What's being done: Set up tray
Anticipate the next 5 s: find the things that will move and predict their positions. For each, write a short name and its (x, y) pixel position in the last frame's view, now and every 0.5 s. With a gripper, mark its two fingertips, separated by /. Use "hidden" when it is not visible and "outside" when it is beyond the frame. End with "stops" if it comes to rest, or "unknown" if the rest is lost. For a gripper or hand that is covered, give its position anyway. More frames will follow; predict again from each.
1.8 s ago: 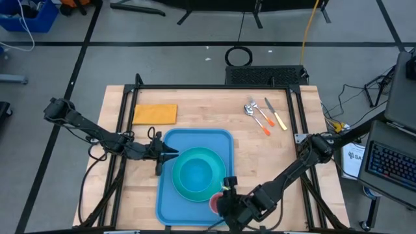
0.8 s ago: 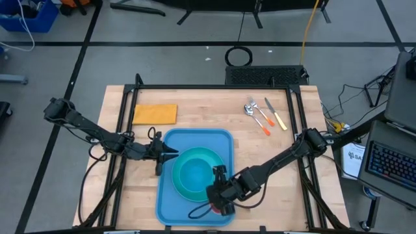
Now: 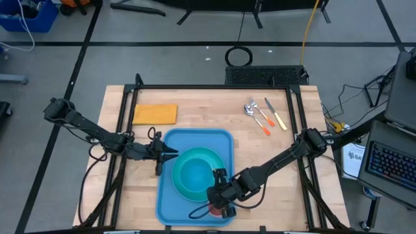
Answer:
robot's left gripper: (179, 152)/(179, 156) (179, 152)/(179, 156) (179, 152)/(179, 155) (179, 146)/(180, 149) (178, 142)/(179, 145) (178, 149)/(178, 152) (177, 158)/(176, 161) (178, 163)/(178, 166) (181, 166)/(180, 168) (184, 167)/(183, 170) (185, 156)/(184, 159)
robot's right gripper: (214, 196)/(214, 196) (213, 197)/(213, 197) (209, 185)/(209, 185) (211, 167)/(211, 167) (220, 151)/(220, 151) (221, 133)/(221, 133) (222, 123)/(222, 123) stops

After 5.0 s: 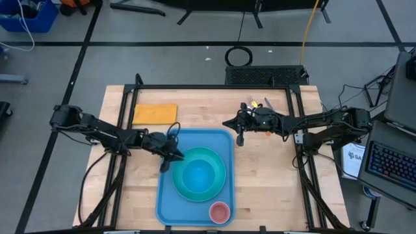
robot's left gripper: (185, 156)/(184, 159) (186, 145)/(186, 148) (185, 143)/(185, 145) (187, 146)/(187, 149) (187, 149)/(187, 152) (186, 135)/(186, 138) (169, 125)/(170, 129) (163, 120)/(167, 127) (164, 121)/(167, 127) (167, 120)/(169, 125) (170, 123)/(170, 123)

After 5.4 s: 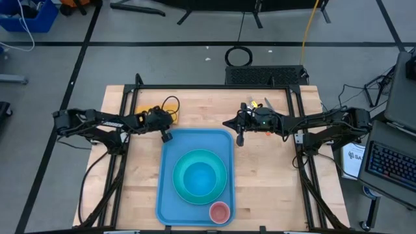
yellow napkin: (157, 115) (167, 117) (174, 121) (178, 122) (179, 123) (180, 123) (180, 123) (180, 123) (180, 124) (181, 125) (184, 127)
robot's left gripper: (172, 123)/(172, 123) (176, 124)/(176, 124) (180, 130)/(180, 130) (182, 129)/(182, 129) (183, 130)/(183, 130) (184, 131)/(184, 131) (185, 130)/(185, 131) (185, 130)/(185, 130) (186, 131)/(186, 131) (186, 131)/(186, 132) (184, 134)/(184, 137)
robot's right gripper: (222, 123)/(222, 123) (222, 123)/(222, 123) (223, 124)/(223, 124) (213, 132)/(213, 130) (202, 135)/(202, 127) (196, 135)/(195, 126) (192, 134)/(192, 124) (191, 135)/(190, 126) (191, 134)/(190, 128) (192, 133)/(192, 132) (194, 137)/(194, 137)

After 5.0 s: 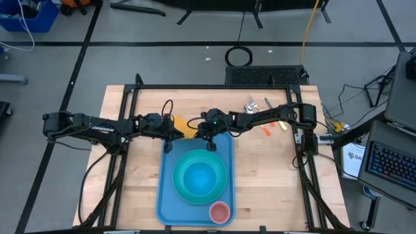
yellow napkin: (184, 127) (186, 128) (187, 128) (189, 129) (190, 129) (190, 131) (190, 133) (190, 135) (191, 138) (192, 140) (193, 142)
robot's left gripper: (184, 134)/(184, 137) (181, 135)/(181, 138) (178, 135)/(179, 137) (176, 130)/(177, 133) (176, 130)/(177, 133) (177, 129)/(178, 136) (177, 133)/(178, 137) (178, 135)/(178, 136) (179, 145)/(179, 145) (179, 150)/(179, 150) (179, 147)/(179, 150)
robot's right gripper: (194, 137)/(194, 137) (198, 139)/(198, 139) (198, 139)/(198, 139) (199, 141)/(199, 141) (199, 141)/(198, 141) (198, 144)/(198, 143) (198, 144)/(198, 144) (202, 146)/(202, 145) (205, 146)/(205, 146) (209, 144)/(209, 144) (211, 145)/(210, 144)

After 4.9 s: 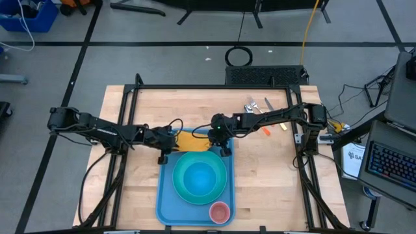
robot's left gripper: (179, 147)/(179, 150) (179, 145)/(179, 148) (180, 140)/(180, 143) (181, 139)/(181, 142) (181, 141)/(181, 144) (181, 144)/(181, 147) (181, 143)/(181, 146) (182, 141)/(182, 144) (181, 145)/(181, 148) (181, 143)/(181, 146) (181, 141)/(181, 144)
robot's right gripper: (211, 144)/(211, 144) (213, 146)/(212, 144) (220, 143)/(219, 138) (213, 146)/(213, 146) (214, 148)/(214, 148) (214, 148)/(214, 148) (215, 142)/(215, 142) (212, 143)/(212, 143) (215, 151)/(215, 151) (214, 147)/(214, 147) (214, 146)/(214, 146)

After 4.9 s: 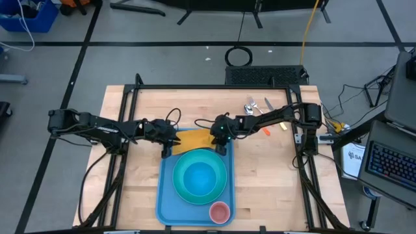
robot's right gripper: (214, 143)/(214, 143) (214, 149)/(214, 149) (213, 145)/(213, 145) (215, 139)/(215, 139) (215, 137)/(215, 137) (214, 131)/(214, 131) (238, 112)/(239, 111) (251, 111)/(256, 108) (256, 114)/(261, 112) stops

